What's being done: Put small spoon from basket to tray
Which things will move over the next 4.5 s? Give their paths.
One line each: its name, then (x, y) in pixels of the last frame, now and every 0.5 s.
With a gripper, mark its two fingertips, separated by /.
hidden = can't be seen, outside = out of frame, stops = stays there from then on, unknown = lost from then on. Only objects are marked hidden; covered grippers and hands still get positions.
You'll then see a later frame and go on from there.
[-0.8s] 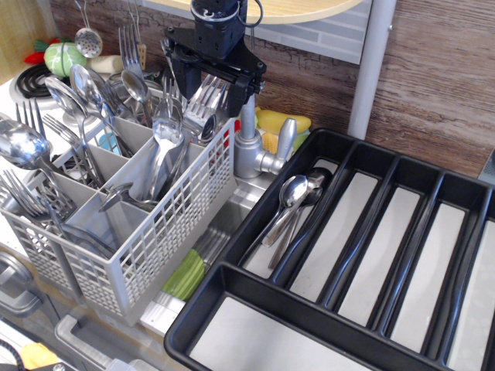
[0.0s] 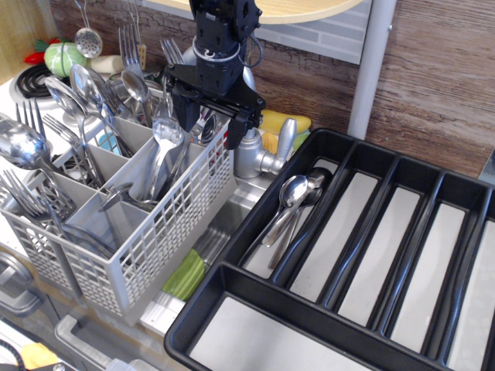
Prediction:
small metal spoon: (192, 161) (192, 161) (191, 163) (193, 163) (205, 136) (235, 89) (268, 61) (287, 95) (281, 167) (276, 193)
black robot gripper: (186, 130)/(232, 149) (179, 137)/(224, 154) (190, 142)/(215, 152) (204, 131)/(215, 134) (216, 94)/(226, 98) outside outside outside (297, 110)/(311, 107) (288, 145)/(301, 142)

